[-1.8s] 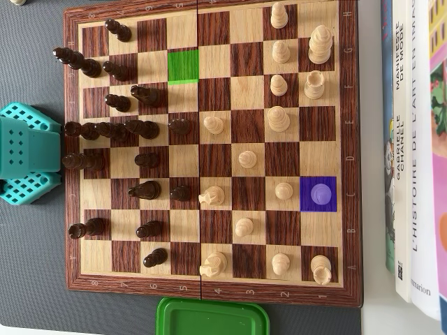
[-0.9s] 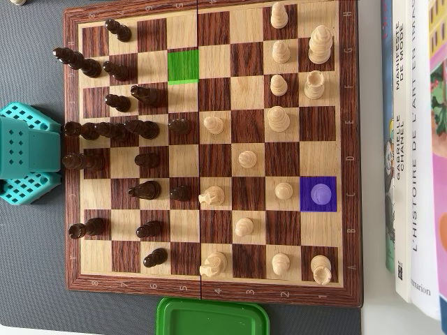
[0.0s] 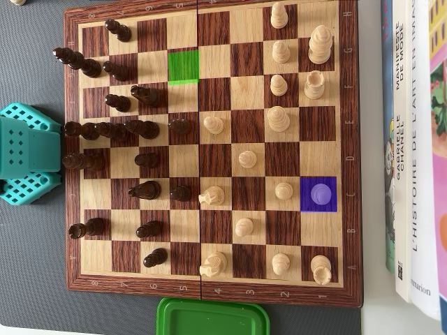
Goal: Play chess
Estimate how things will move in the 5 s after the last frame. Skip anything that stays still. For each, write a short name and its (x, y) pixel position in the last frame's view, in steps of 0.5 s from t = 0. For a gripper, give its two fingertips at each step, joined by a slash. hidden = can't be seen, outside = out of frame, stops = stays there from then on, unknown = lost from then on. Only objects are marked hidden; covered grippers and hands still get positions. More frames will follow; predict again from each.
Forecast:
gripper: outside outside outside outside outside outside outside outside (81, 135)/(69, 128) (129, 145)/(132, 141) (185, 170)/(195, 169)

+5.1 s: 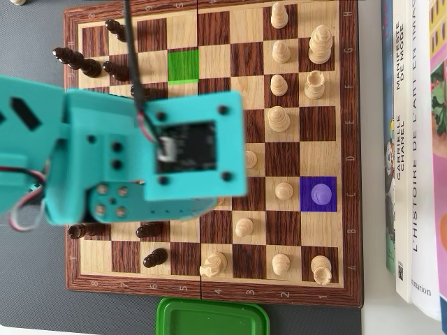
gripper: (200, 183)/(212, 183) (261, 198)/(276, 198) (276, 220)/(292, 222) (292, 217)/(307, 219) (296, 200)/(311, 201) (295, 200)/(311, 201) (298, 201)/(313, 202) (309, 204)/(324, 205) (311, 207)/(326, 208) (314, 208)/(330, 209) (314, 208)/(321, 208)

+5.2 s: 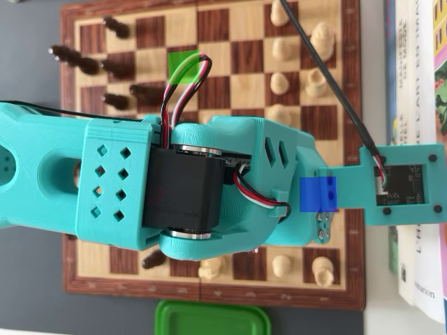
white chess bishop: hidden hidden hidden (323, 202) hidden (249, 148) (222, 122) (192, 91) (182, 67) (170, 59) (169, 57)
gripper: (314, 208)/(321, 208) (314, 208)/(320, 208) (302, 207)/(308, 207) (292, 204)/(298, 204) (264, 183)/(270, 182) (248, 167)/(253, 166) (204, 134)/(208, 132) (177, 100)/(181, 98) (175, 78)/(179, 75) (161, 67)/(165, 64) (159, 64)/(163, 61)

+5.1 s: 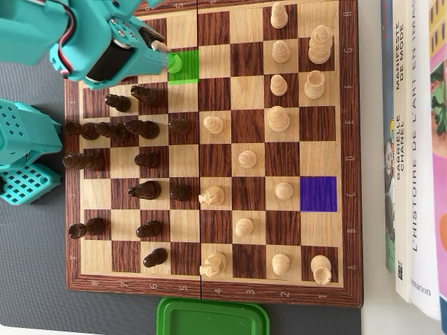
gripper: (160, 64)/(164, 61) (167, 59)/(171, 56) (169, 61)/(173, 58) (171, 64)/(174, 61) (171, 65)/(185, 54) (172, 64)/(189, 50) (169, 52)/(186, 35) (173, 76)/(189, 61) (202, 104)/(212, 92) (183, 123)/(170, 110) (57, 139)/outside

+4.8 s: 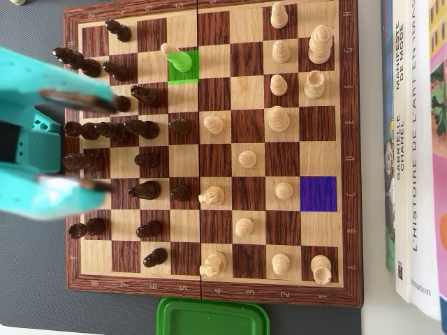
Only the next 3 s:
gripper: (135, 137)/(96, 124) outside outside outside outside stops

